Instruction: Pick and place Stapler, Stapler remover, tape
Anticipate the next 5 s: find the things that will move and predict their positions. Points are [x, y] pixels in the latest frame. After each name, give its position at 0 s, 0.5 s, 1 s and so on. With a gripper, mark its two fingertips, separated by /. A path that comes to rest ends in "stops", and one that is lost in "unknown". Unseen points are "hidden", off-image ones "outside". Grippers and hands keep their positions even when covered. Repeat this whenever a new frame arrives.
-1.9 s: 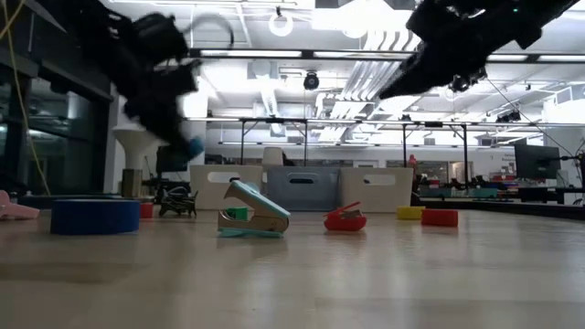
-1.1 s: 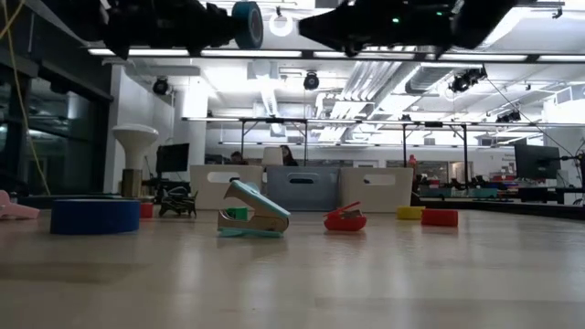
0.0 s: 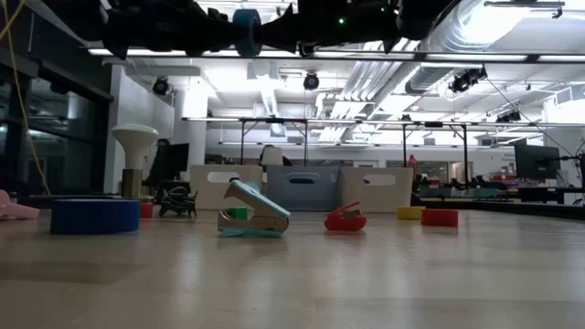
light blue tape roll: [247, 33] [265, 55] [322, 126] [346, 137] [362, 154] [367, 173] hidden hidden hidden hidden hidden
robot's left gripper: [251, 33]/[249, 33] [255, 50]/[250, 52] [236, 90]/[233, 96] [228, 103]/[225, 109] [228, 103]/[225, 109] [226, 106]/[223, 112] [226, 106]/[223, 112] [226, 106]/[224, 111] [225, 108]/[222, 113] [200, 136]/[194, 135] [162, 151]/[156, 143]
robot's right gripper: [248, 32]/[249, 34] [264, 56]/[264, 57] [320, 125]/[321, 125] [358, 145]/[359, 144] [362, 156]/[363, 156] [362, 179]/[362, 179] [359, 186]/[359, 185] [358, 186]/[358, 185] [362, 177]/[362, 175] [347, 135]/[346, 135] [334, 121]/[332, 124]

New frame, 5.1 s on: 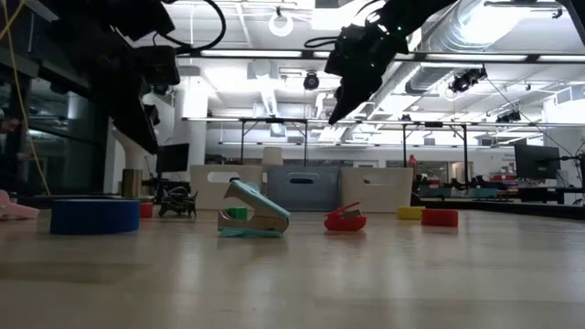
dark blue tape roll: [95, 217] [95, 217] [105, 218] [99, 218] [93, 218] [88, 211] [161, 156] [285, 71] [300, 50] [314, 29] [329, 7]
robot's left gripper: [155, 151]/[149, 142] [105, 197]/[101, 188] [129, 189]/[126, 180] [109, 200]/[104, 189] [91, 228]/[86, 222] [92, 228]/[90, 227] [223, 142]/[223, 144] [288, 65]/[289, 67] [306, 42]/[307, 44] [318, 22]/[320, 24] [320, 22]/[323, 25]
robot's right gripper: [332, 120]/[330, 123] [325, 86]/[320, 90] [348, 72]/[341, 75] [377, 85]/[369, 87] [384, 95]/[375, 96] [387, 91]/[376, 93] [382, 78]/[370, 82] [341, 77]/[332, 80] [324, 45]/[315, 50] [325, 14]/[315, 20] [320, 17]/[318, 19]

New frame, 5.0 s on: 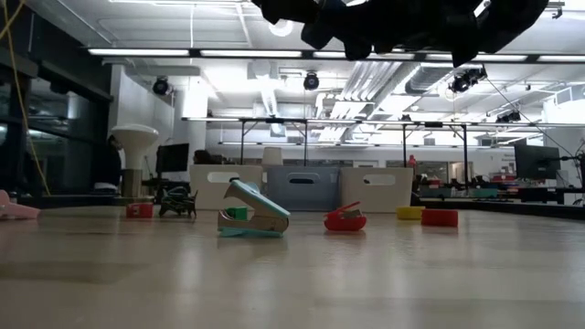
dark blue tape roll: [329, 7] [348, 68] [367, 129] [383, 145] [382, 161] [385, 177] [385, 187] stops
robot's left gripper: [320, 22]/[323, 25] [298, 30]/[301, 42] [227, 88]/[225, 103] [206, 113]/[205, 128] [208, 106]/[207, 121] [208, 102]/[208, 116] [208, 105]/[209, 118] [206, 109]/[206, 123] [206, 117]/[205, 131] [217, 119]/[214, 132] [212, 124]/[204, 138]
robot's right gripper: [320, 17]/[318, 19] [323, 91]/[322, 92] [361, 133]/[361, 134] [377, 146]/[377, 147] [377, 162]/[377, 163] [381, 173]/[382, 176] [382, 156]/[383, 158] [405, 139]/[408, 141] [475, 160]/[479, 159] [523, 154]/[532, 155] [564, 158]/outside

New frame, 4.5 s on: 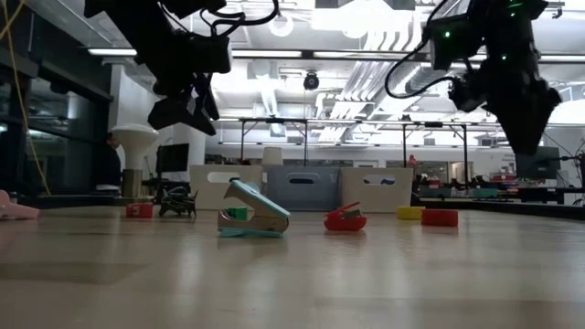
small grey stapler: hidden hidden hidden hidden hidden hidden [582, 214] [569, 215] [507, 201] [399, 154] hidden
robot's left gripper: [217, 119]/[214, 132] [212, 124]/[204, 138] [212, 124]/[203, 138] [213, 125]/[202, 140] [213, 125]/[201, 140] [214, 126]/[202, 141] [214, 127]/[202, 141] [210, 128]/[198, 142] [205, 118]/[196, 134] [190, 117]/[182, 131] [169, 98]/[164, 112]
robot's right gripper: [523, 154]/[532, 155] [564, 158]/outside outside outside outside [564, 225]/outside [574, 227]/outside [577, 226]/outside [498, 211]/[509, 212] [391, 157]/[396, 163] [333, 135]/[336, 138]

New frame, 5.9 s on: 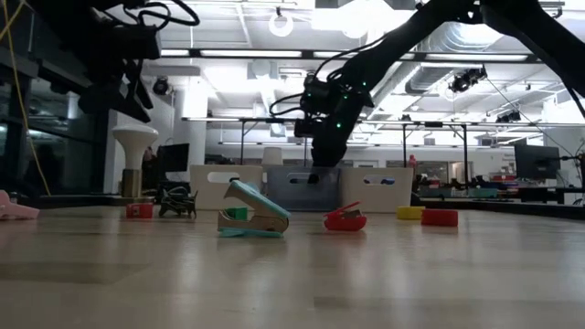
robot's right gripper: [310, 186]/[310, 186] [309, 185]/[309, 186] [306, 169]/[307, 170] [320, 134]/[320, 136] [338, 123]/[334, 126] [337, 139]/[333, 140] [333, 152]/[328, 152] [326, 155]/[323, 154] [327, 157]/[324, 156] [327, 153]/[322, 153] [321, 132]/[314, 133]

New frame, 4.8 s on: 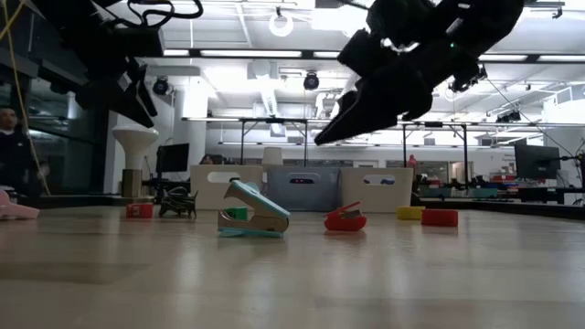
teal staple remover: [253, 211] [253, 211] [253, 211] [251, 210] [250, 210] [254, 182] [286, 154] [307, 165] hidden hidden hidden
robot's right gripper: [324, 140]/[316, 142] [321, 125]/[314, 129] [271, 154]/[268, 154] [235, 219]/[250, 207] [248, 230]/[256, 221] [244, 200]/[245, 199] [286, 157]/[287, 157] [310, 159]/[311, 158] [315, 171]/[316, 171] [313, 172]/[314, 171] [313, 166]/[315, 165]

